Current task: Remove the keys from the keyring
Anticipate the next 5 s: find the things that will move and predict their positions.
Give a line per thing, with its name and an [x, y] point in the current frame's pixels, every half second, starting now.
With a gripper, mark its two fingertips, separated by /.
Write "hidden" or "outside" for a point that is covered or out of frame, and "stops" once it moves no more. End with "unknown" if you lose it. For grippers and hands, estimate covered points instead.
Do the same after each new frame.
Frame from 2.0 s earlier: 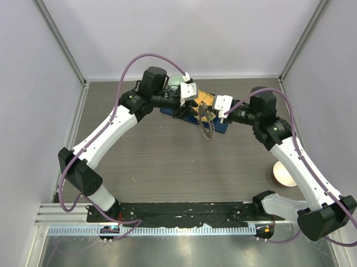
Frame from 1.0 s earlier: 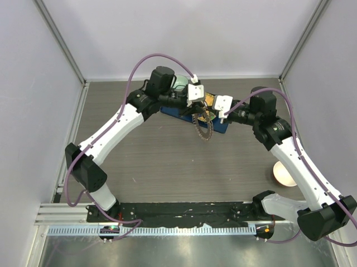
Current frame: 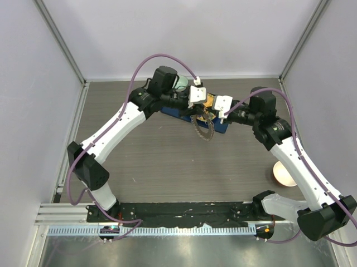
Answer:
large metal keyring with small rings and keys: [203, 125] [204, 127] [204, 127] [202, 125] [200, 122] [198, 119] [196, 117] [197, 117] [198, 116] [197, 117] [195, 121]
key with black and white tag: [205, 108] [205, 108] [205, 107] [204, 105] [203, 104] [202, 103] [201, 102] [201, 101] [204, 100] [203, 100] [203, 104]
robot's left gripper: [205, 110]/[205, 113] [205, 112]/[205, 112] [203, 110]/[203, 110] [202, 110]/[202, 110] [202, 108]/[202, 108] [201, 108]/[201, 108] [200, 107]/[200, 107] [199, 105]/[199, 105] [200, 104]/[200, 104] [200, 103]/[200, 103] [199, 110]/[199, 110]

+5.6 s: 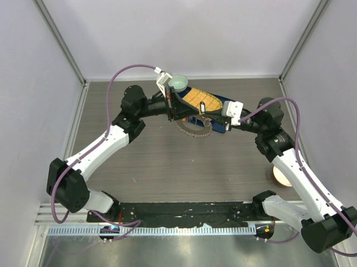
large metal keyring with small rings and keys: [193, 126] [193, 128] [193, 129] [195, 131] [195, 132] [195, 134] [195, 134] [195, 133] [195, 138] [196, 141] [187, 141]
key with black and white tag: [202, 108] [202, 110] [200, 111] [200, 113] [200, 113] [199, 113] [199, 113] [198, 113] [198, 115] [198, 118] [192, 121]
robot's left gripper: [198, 110]/[198, 110] [197, 114]/[197, 114] [196, 119]/[196, 119] [195, 120]/[195, 120] [195, 121]/[195, 121] [195, 122]/[195, 122] [194, 122]/[194, 122] [194, 121]/[194, 121] [195, 124]/[195, 124] [195, 126]/[197, 128] [183, 124]/[185, 132]
robot's right gripper: [204, 113]/[204, 113] [203, 114]/[203, 114] [201, 115]/[201, 115] [201, 116]/[201, 116] [201, 116]/[201, 116] [200, 117]/[200, 117] [199, 116]/[199, 116] [197, 115]/[197, 115] [195, 120]/[195, 120] [195, 124]/[195, 124] [189, 127]/[189, 127]

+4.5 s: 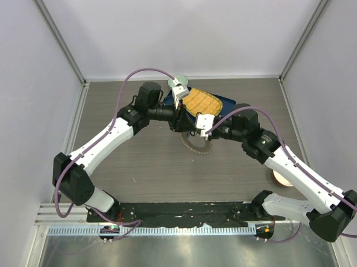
large metal keyring with small rings and keys: [196, 141] [187, 141] [189, 140] [186, 144] [185, 140] [186, 140] [187, 143] [190, 147] [193, 148] [192, 150] [188, 148]
key with black and white tag: [198, 118] [192, 121] [190, 121] [188, 122] [188, 119] [188, 119] [189, 120] [190, 124] stops
robot's left gripper: [195, 126]/[197, 129] [182, 124]/[184, 131] [175, 120]/[176, 129] [176, 128]/[176, 139] [180, 123]/[183, 133] [181, 121]/[184, 129] [182, 125]/[184, 130] [185, 133]/[185, 133] [187, 137]/[187, 137] [188, 139]/[188, 139] [188, 133]/[187, 140]
robot's right gripper: [194, 124]/[194, 124] [189, 127]/[189, 127] [187, 127]/[187, 127] [186, 128]/[186, 128] [185, 125]/[185, 125] [186, 126]/[186, 126] [186, 126]/[186, 126] [189, 129]/[189, 129] [189, 131]/[189, 131] [187, 133]/[187, 133] [187, 132]/[187, 132]

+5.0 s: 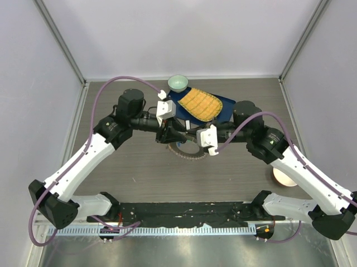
large metal keyring with small rings and keys: [188, 148] [186, 147] [185, 146] [184, 145] [184, 144] [184, 142] [184, 144] [184, 144] [184, 144] [183, 147] [182, 148]
robot's left gripper: [187, 132]/[187, 139] [173, 122]/[175, 132] [177, 125]/[179, 133] [180, 127]/[182, 133] [177, 127]/[179, 134] [174, 128]/[176, 133] [176, 125]/[177, 129] [178, 127]/[179, 130] [179, 127]/[180, 127] [181, 133]/[181, 133] [181, 138]/[181, 138]

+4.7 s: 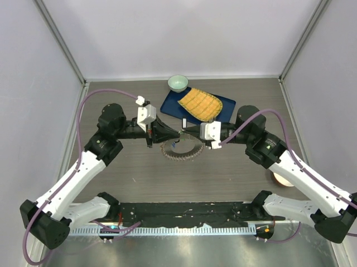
large metal keyring with small rings and keys: [182, 148] [182, 147] [180, 148] [173, 153] [176, 157] [177, 157] [174, 153] [171, 153] [173, 152] [177, 151] [182, 153]
key with black and white tag: [184, 124] [184, 126] [184, 126] [176, 132] [173, 138] [172, 136] [172, 133] [172, 131] [172, 129] [175, 128] [178, 128]
robot's left gripper: [180, 135]/[180, 135] [182, 138]/[182, 138] [182, 138]/[182, 138] [171, 137]/[172, 147] [163, 139]/[164, 146] [165, 143]/[167, 154] [168, 137]/[169, 144] [167, 136]/[169, 144] [165, 133]/[167, 140] [168, 138]/[168, 138] [175, 140]/[175, 140]
robot's right gripper: [183, 130]/[183, 130] [182, 132]/[182, 132] [181, 133]/[181, 133] [175, 139]/[175, 139] [174, 146]/[174, 146] [173, 143]/[173, 143] [173, 140]/[173, 140] [172, 138]/[172, 138] [171, 136]/[171, 136] [172, 135]/[172, 135] [176, 135]/[176, 135]

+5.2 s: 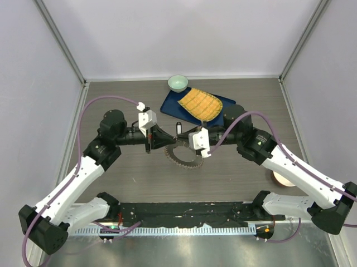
large metal keyring with small rings and keys: [184, 154] [184, 152] [183, 150] [190, 160] [188, 163] [182, 168] [177, 173] [179, 172] [180, 171] [179, 171] [181, 174]
key with black and white tag: [179, 129] [175, 132] hidden hidden [187, 156] [188, 159] [186, 163] stops
robot's left gripper: [177, 141]/[177, 141] [178, 141]/[178, 141] [179, 139]/[179, 139] [182, 151]/[182, 151] [182, 152]/[182, 152] [181, 156]/[181, 156] stops
robot's right gripper: [176, 137]/[176, 137] [176, 135]/[176, 135] [174, 134]/[174, 132] [174, 127]/[173, 122] [198, 116]/[201, 113] [198, 155]/[201, 149] [193, 162]/[195, 154] [191, 161]/[192, 154] [188, 162]/[188, 158] [187, 156]/[187, 156] [185, 156]/[185, 156]

